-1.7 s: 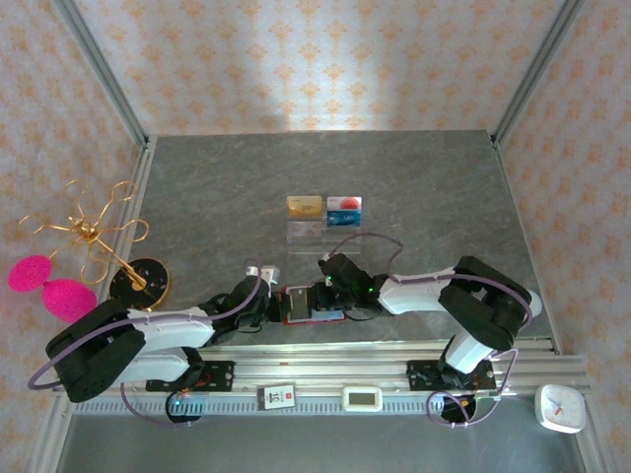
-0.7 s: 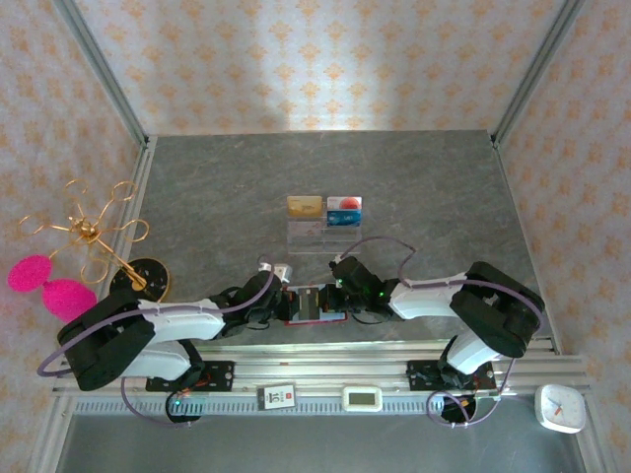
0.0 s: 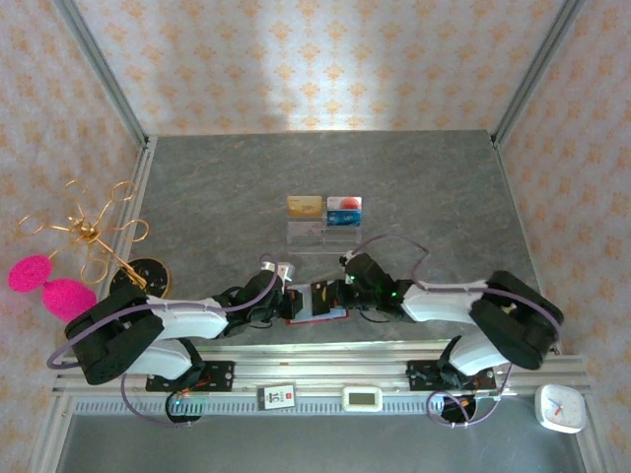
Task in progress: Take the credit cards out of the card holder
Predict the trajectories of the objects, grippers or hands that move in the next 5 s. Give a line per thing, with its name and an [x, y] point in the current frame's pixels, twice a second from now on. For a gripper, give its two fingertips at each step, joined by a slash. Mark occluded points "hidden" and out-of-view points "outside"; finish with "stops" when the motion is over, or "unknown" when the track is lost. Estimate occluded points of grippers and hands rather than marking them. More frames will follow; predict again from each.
black credit card: [320, 299] [314, 269] [308, 239] [304, 226] [305, 236] [308, 239] stops
robot's left gripper: [303, 299]/[303, 299] [296, 276]/[312, 278] [268, 257]/[296, 258] [257, 248]/[287, 251] [257, 249]/[289, 252] [256, 248]/[288, 251] [256, 247]/[288, 250] [259, 251]/[288, 253] [258, 258]/[282, 259] [256, 265]/[277, 264] [275, 282]/[277, 282]
robot's right gripper: [326, 294]/[326, 294] [338, 215]/[338, 215] [316, 209]/[316, 209] [307, 225]/[307, 225] [305, 235]/[305, 235] [307, 236]/[307, 236] [300, 237]/[300, 230] [288, 233]/[292, 224] [291, 302]/[298, 294] [293, 305]/[296, 302] [299, 301]/[299, 301]

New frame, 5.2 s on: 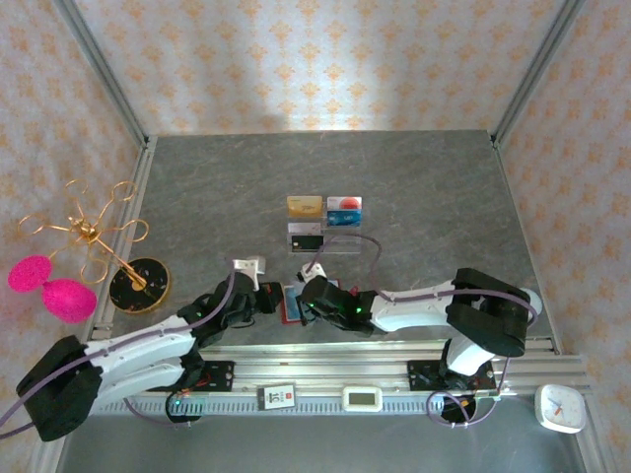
blue credit card: [296, 304] hidden [295, 303] [295, 303] [296, 303] [297, 302] [307, 301] [308, 301] [315, 301] stops
robot's left gripper: [282, 286]/[282, 286] [315, 300]/[315, 300] [317, 293]/[320, 293] [290, 299]/[290, 299] [285, 297]/[285, 297] [287, 298]/[287, 298] [287, 297]/[287, 297] [302, 294]/[302, 294] [302, 296]/[302, 296] [301, 295]/[301, 295] [310, 295]/[310, 295]
robot's right gripper: [300, 297]/[300, 297] [313, 283]/[323, 281] [323, 282]/[331, 281] [296, 293]/[300, 293] [302, 300]/[308, 299] [306, 299]/[307, 299] [317, 297]/[317, 297] [318, 297]/[318, 297] [322, 298]/[322, 298] [329, 299]/[329, 299] [327, 299]/[327, 299]

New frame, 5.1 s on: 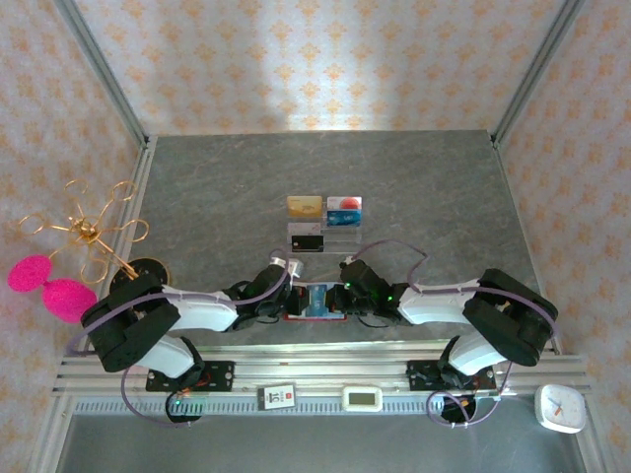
blue credit card: [317, 301] [317, 301] [335, 269] [327, 192] [321, 202] [334, 217] [341, 217] [343, 219] [343, 220] hidden [343, 220]
robot's left gripper: [309, 295]/[309, 295] [309, 296]/[309, 296] [308, 295]/[309, 295] [293, 262]/[319, 265] [278, 244]/[308, 251] [268, 236]/[301, 243] [264, 235]/[298, 242] [264, 236]/[298, 243] [264, 235]/[298, 241] [256, 242]/[286, 244] [251, 262]/[279, 261]
robot's right gripper: [327, 300]/[327, 300] [321, 300]/[323, 300] [340, 270]/[340, 270] [335, 193]/[335, 193] [327, 200]/[327, 200] [337, 214]/[337, 214] [343, 212]/[343, 212] [347, 212]/[347, 212] [338, 211]/[339, 201] [304, 214]/[312, 204] [305, 290]/[315, 283]

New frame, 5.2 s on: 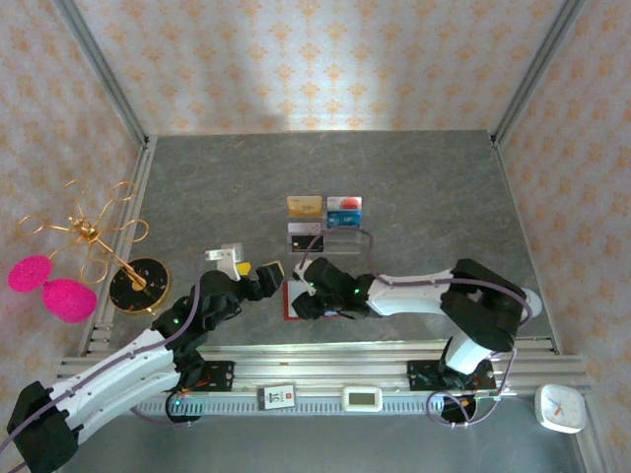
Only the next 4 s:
robot's left gripper: [249, 264]/[278, 263] [248, 265]/[276, 263] [245, 265]/[273, 263] [242, 265]/[269, 262] [234, 262]/[262, 256] [181, 235]/[214, 219] [177, 224]/[212, 216] [170, 225]/[204, 214] [170, 225]/[204, 214]
robot's right gripper: [297, 304]/[306, 297] [292, 306]/[303, 296] [305, 298]/[305, 298] [303, 288]/[303, 288] [309, 272]/[326, 267] [345, 239]/[382, 243] [386, 215]/[422, 229] [455, 219]/[486, 241] [438, 219]/[470, 232]

